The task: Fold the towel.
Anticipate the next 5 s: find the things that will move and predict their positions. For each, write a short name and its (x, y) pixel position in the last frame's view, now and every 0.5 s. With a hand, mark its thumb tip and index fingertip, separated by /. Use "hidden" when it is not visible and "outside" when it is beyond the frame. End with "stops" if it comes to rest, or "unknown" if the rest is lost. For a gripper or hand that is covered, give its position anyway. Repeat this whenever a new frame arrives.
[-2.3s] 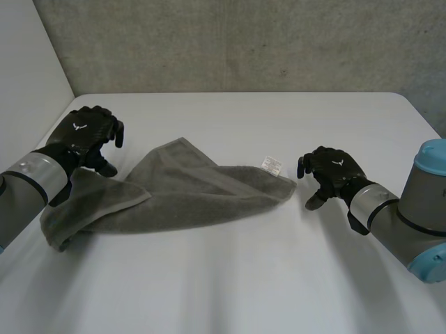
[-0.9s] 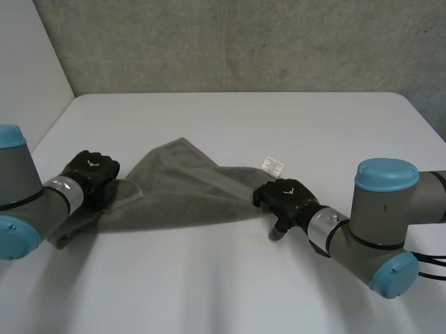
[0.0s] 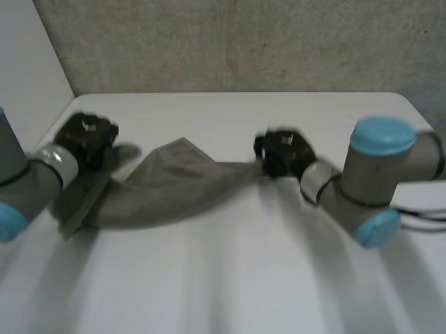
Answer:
gray towel: (160, 185) (203, 98) (206, 165) (213, 170) (194, 198) stops
left hand: (105, 164)/(112, 146) outside (85, 122)/(84, 100) (72, 93)/(61, 70) (88, 145)/(88, 118) (79, 161)/(82, 122) (105, 209)/(122, 183) (115, 221)/(132, 198) (119, 222)/(134, 201) (117, 223)/(133, 201) (117, 228)/(133, 207)
right hand: (269, 171)/(259, 157) outside (307, 126)/(292, 113) (310, 77)/(295, 63) (268, 95)/(246, 35) (268, 202)/(228, 157) (264, 242)/(234, 204) (262, 237)/(240, 210) (261, 228)/(243, 206) (256, 238)/(233, 207) (252, 228)/(234, 207)

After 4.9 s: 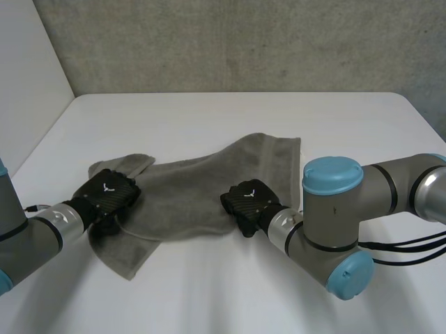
gray towel: (194, 198) (198, 193) (200, 194) (209, 127) (220, 80) (225, 164) (236, 172) stops
left hand: (116, 229)/(131, 208) (124, 225)/(139, 204) (144, 224)/(159, 206) (130, 101)/(138, 73) outside (139, 196)/(151, 166) (139, 212)/(154, 170) (134, 222)/(152, 187) (134, 225)/(152, 190) (134, 229)/(151, 192) (137, 217)/(150, 190)
right hand: (247, 233)/(229, 212) (272, 209)/(255, 186) (275, 210)/(256, 187) (275, 70)/(256, 49) outside (301, 152)/(282, 137) (351, 158)/(329, 129) (352, 190)/(321, 138) (346, 209)/(316, 156) (345, 209)/(315, 157) (344, 211)/(314, 159)

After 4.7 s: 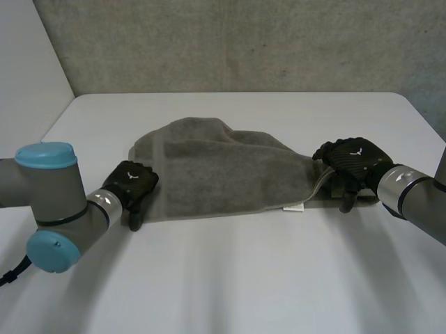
gray towel: (237, 175) (237, 174) (237, 174) (240, 173) (244, 178) (244, 183) (243, 184) (237, 184) (233, 184) stops
left hand: (135, 228)/(152, 190) (138, 209)/(149, 190) (139, 207)/(148, 191) (128, 178)/(131, 164) (116, 164)/(117, 150) (113, 163)/(113, 149) (113, 157)/(113, 144) (117, 159)/(117, 148) (119, 164)/(120, 153) stops
right hand: (344, 210)/(314, 158) (344, 211)/(314, 159) (344, 212)/(314, 160) (343, 212)/(323, 160) (358, 221)/(337, 168) (362, 217)/(347, 190) (359, 192)/(350, 184) (344, 174)/(327, 146) (337, 195)/(307, 150) (335, 220)/(306, 181) (333, 216)/(311, 190)

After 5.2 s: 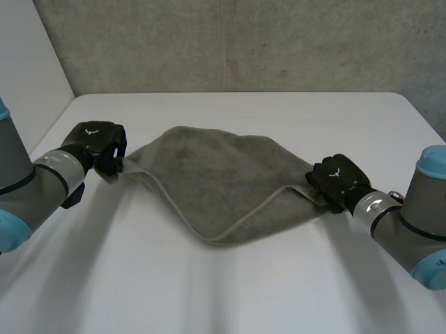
gray towel: (233, 182) (236, 179) (247, 165) (242, 157) (218, 78) (216, 146) (226, 174) (226, 157) (223, 121) (226, 90) (227, 175)
left hand: (120, 166)/(121, 155) (117, 162)/(118, 151) (101, 145)/(102, 132) (86, 132)/(89, 119) (78, 31)/(82, 20) (97, 141)/(101, 128) (89, 184)/(91, 171) (64, 143)/(65, 128) (43, 88)/(44, 71) outside (65, 150)/(71, 137)
right hand: (333, 209)/(314, 189) (339, 192)/(321, 171) (362, 125)/(345, 102) (370, 102)/(351, 88) (355, 29)/(340, 15) (341, 133)/(325, 118) (371, 174)/(356, 160) (391, 132)/(378, 116) (396, 75)/(382, 56) outside (376, 144)/(362, 128)

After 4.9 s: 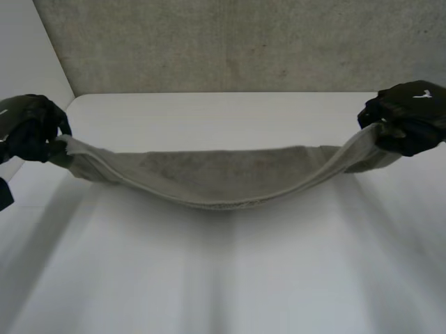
gray towel: (226, 173) (228, 182) (229, 192) (230, 198) (230, 200) (230, 200) (231, 200) (233, 201) (229, 204) (226, 207) (225, 206)
left hand: (63, 148)/(68, 135) (76, 159)/(80, 147) (90, 170)/(92, 158) (97, 176)/(101, 155) (93, 175)/(103, 131) (98, 217)/(106, 175) (96, 219)/(105, 178) (95, 212)/(104, 170) (101, 189)/(107, 142) (109, 175)/(113, 126) (121, 194)/(127, 155)
right hand: (378, 143)/(364, 126) (368, 152)/(356, 135) (358, 161)/(349, 144) (357, 162)/(344, 135) (371, 152)/(343, 99) (362, 225)/(325, 173) (365, 229)/(335, 188) (374, 214)/(360, 199) (283, 212)/(259, 191) (217, 212)/(186, 185) (248, 224)/(218, 190)

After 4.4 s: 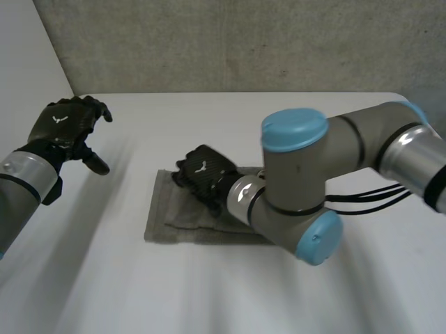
gray towel: (226, 207) (225, 206) (224, 206) (223, 205) (232, 207) (240, 208) (235, 215) (229, 219) stops
left hand: (107, 171)/(110, 120) (118, 190)/(125, 149) (130, 209)/(139, 177) (141, 228)/(153, 206) (139, 224)/(152, 192) (136, 219)/(151, 178) (137, 185)/(148, 136) (164, 176)/(173, 127) (194, 217)/(201, 175) (185, 197)/(193, 145) (135, 151)/(137, 92)
right hand: (211, 210)/(179, 184) (242, 222)/(211, 189) (272, 233)/(244, 194) (303, 244)/(276, 199) (314, 229)/(291, 194) (325, 213)/(307, 189) (255, 225)/(233, 201) (236, 229)/(201, 183) (262, 235)/(229, 180) (293, 172)/(274, 107) (344, 138)/(338, 67)

